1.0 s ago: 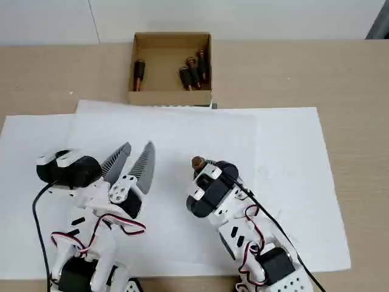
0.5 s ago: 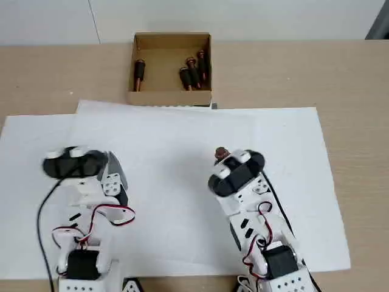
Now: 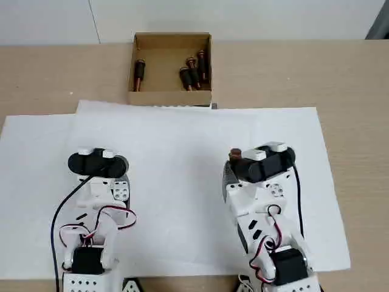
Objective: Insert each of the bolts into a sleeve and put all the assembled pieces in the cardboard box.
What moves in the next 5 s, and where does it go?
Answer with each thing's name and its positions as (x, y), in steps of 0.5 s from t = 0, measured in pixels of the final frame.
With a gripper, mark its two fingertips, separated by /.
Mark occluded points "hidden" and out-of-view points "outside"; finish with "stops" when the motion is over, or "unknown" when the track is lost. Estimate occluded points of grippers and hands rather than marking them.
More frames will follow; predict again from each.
copper bolt with black sleeve: (236, 162) (225, 116) (206, 76) (189, 55) (183, 66) hidden hidden (175, 80) stops
left gripper: (118, 159)/(123, 158) (119, 160)/(124, 159) (114, 169)/(119, 169) (122, 163)/(127, 163) stops
right gripper: (228, 162)/(241, 160) (217, 115)/(231, 113) (200, 79)/(213, 75) (184, 58)/(196, 54) (178, 67)/(190, 62) (178, 70)/(194, 62) (179, 68)/(197, 59) (189, 53)/(204, 46) (241, 53)/(251, 48) (272, 99)/(280, 96) (258, 148)/(264, 146)

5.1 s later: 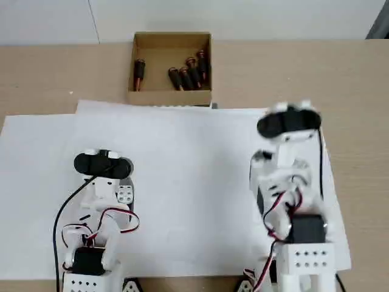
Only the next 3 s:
right gripper: (255, 158)/(261, 156) (250, 176)/(255, 174) (242, 176)/(247, 175) stops

